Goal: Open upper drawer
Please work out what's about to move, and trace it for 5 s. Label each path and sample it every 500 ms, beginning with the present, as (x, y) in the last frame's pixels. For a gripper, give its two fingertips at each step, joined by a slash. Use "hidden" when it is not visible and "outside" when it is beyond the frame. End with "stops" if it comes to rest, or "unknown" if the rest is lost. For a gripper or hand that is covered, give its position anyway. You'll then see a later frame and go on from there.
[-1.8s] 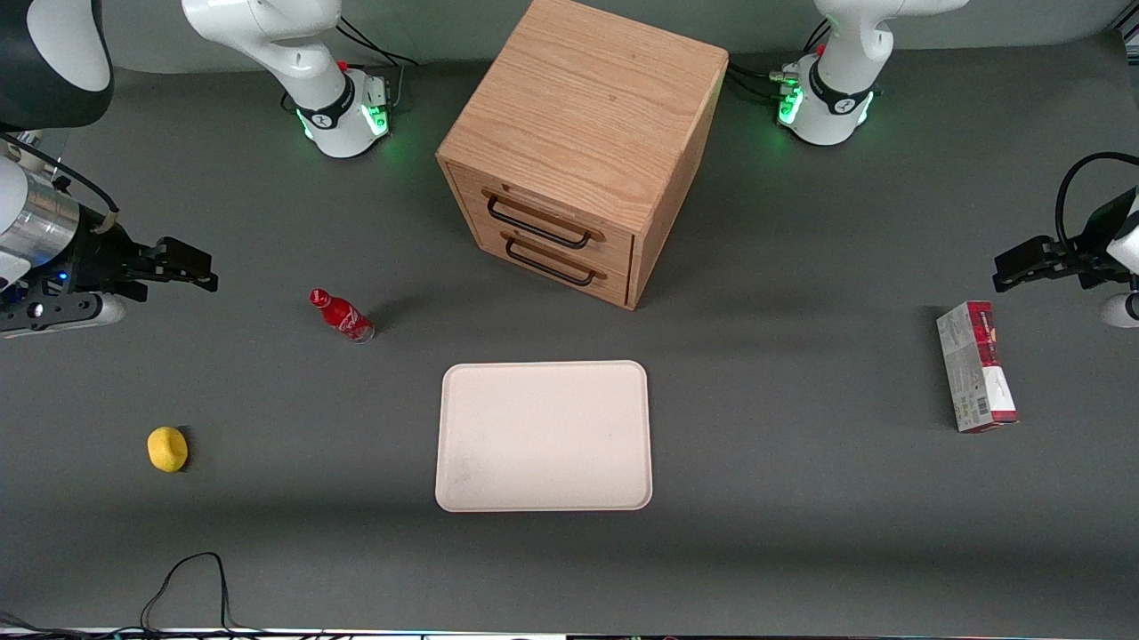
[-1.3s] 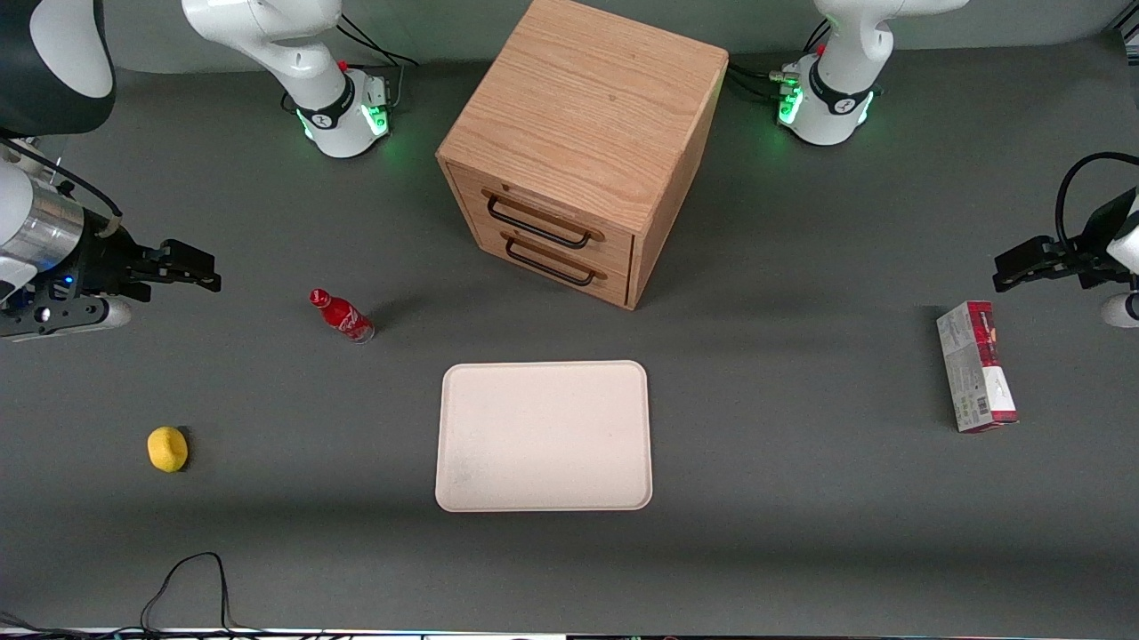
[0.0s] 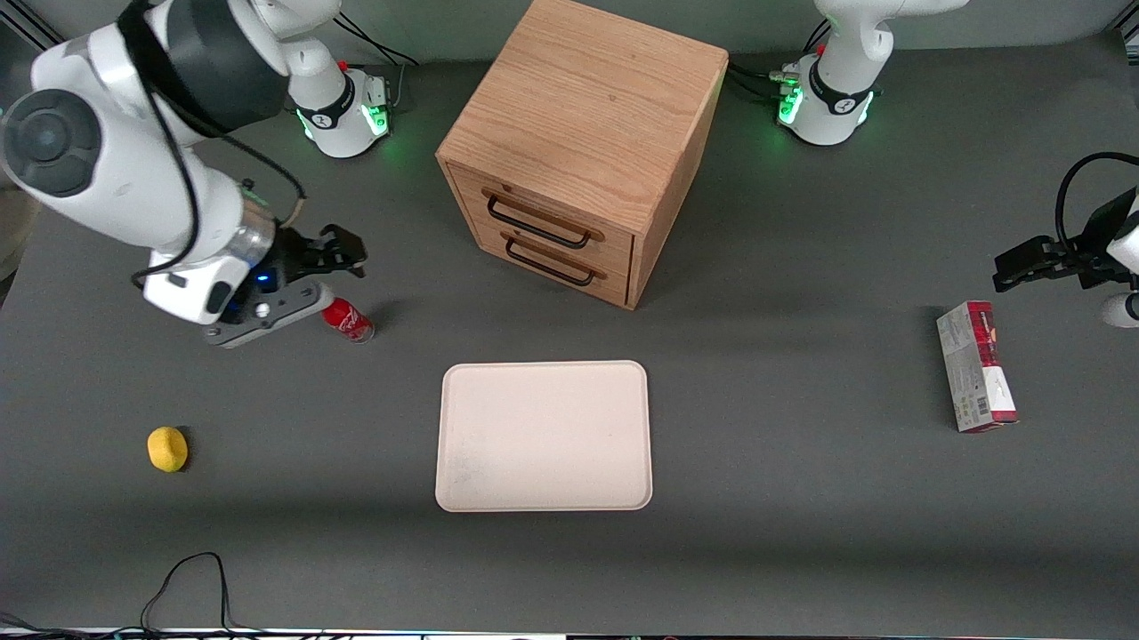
upper wooden drawer with black handle: (575, 160) (575, 160) (575, 160) (575, 160) (575, 160) (575, 160) (575, 160) (575, 160) (575, 160) (567, 174) (559, 189)
gripper: (297, 299)/(359, 272) (403, 303)/(448, 257) (458, 299)/(495, 249) (502, 281)/(535, 231) (511, 279)/(543, 231) (510, 278)/(539, 230) (512, 273)/(539, 225) (515, 273)/(540, 225) (514, 283)/(537, 233) (503, 299)/(527, 251) (490, 318)/(516, 269)

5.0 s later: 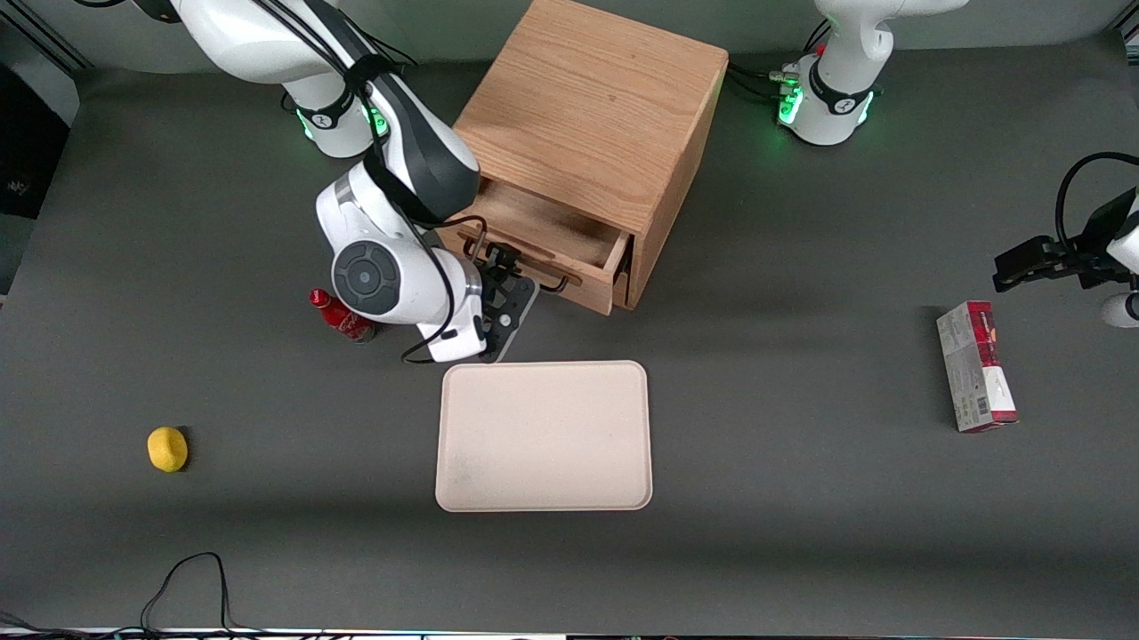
upper wooden drawer with black handle: (559, 190) (554, 199) (549, 209) (543, 220) (537, 231) (531, 243) (524, 256) (518, 266) (513, 276) (510, 283) (505, 290)
gripper: (489, 319)/(515, 271) (482, 327)/(509, 278) (477, 341)/(505, 293) (472, 352)/(500, 304) (465, 366)/(493, 318) (455, 381)/(485, 333) (450, 392)/(480, 345) (444, 402)/(475, 355) (437, 413)/(468, 366) (433, 421)/(465, 375) (425, 426)/(458, 381)

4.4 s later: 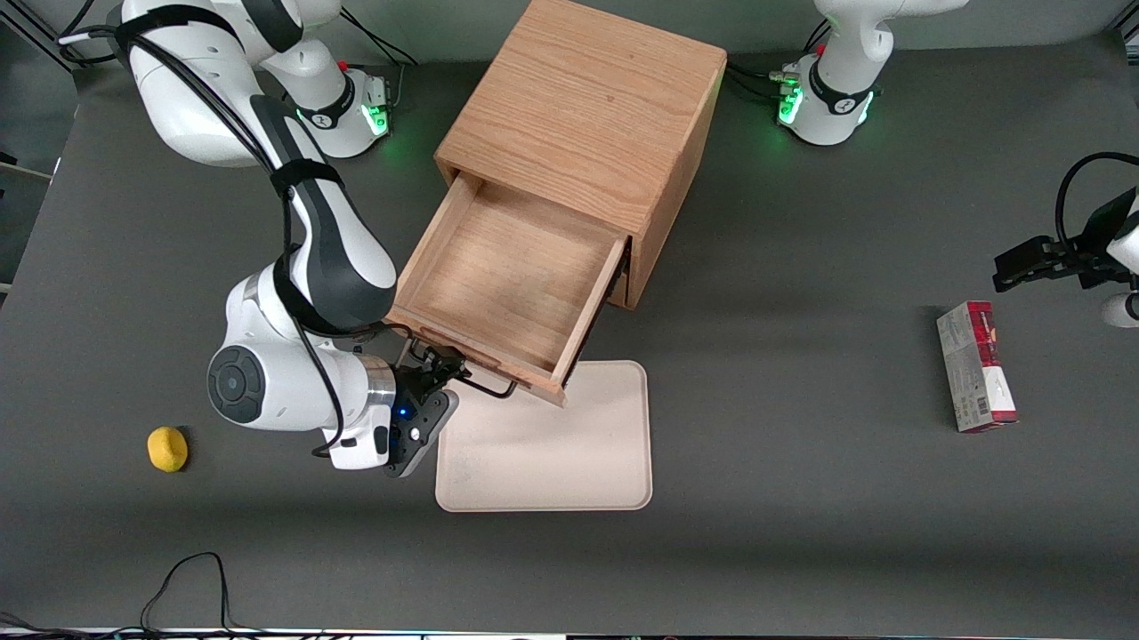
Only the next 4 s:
gripper: (433, 421)/(466, 375) (425, 425)/(458, 380) (424, 422)/(456, 375) (417, 414)/(449, 366) (378, 417)/(412, 368) (284, 391)/(329, 344) (227, 339)/(283, 311) (215, 291)/(272, 279) (174, 277)/(234, 268)

